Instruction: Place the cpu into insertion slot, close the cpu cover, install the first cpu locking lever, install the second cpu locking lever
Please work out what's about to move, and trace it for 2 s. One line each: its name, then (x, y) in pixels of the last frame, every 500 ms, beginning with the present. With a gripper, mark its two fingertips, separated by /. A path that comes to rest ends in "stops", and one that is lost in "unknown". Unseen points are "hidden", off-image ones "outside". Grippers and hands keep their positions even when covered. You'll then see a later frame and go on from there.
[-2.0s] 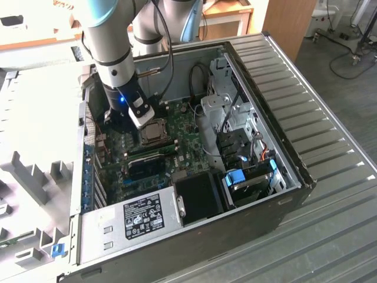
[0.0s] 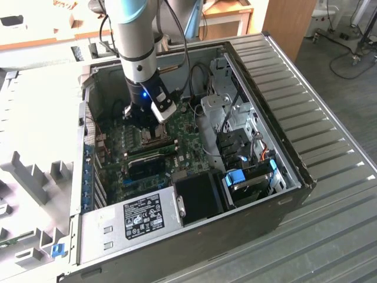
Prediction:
black robot gripper: (152, 138)/(154, 137) (151, 136)/(154, 136) (151, 134)/(153, 133) (151, 131)/(153, 130) (150, 128)/(153, 127)

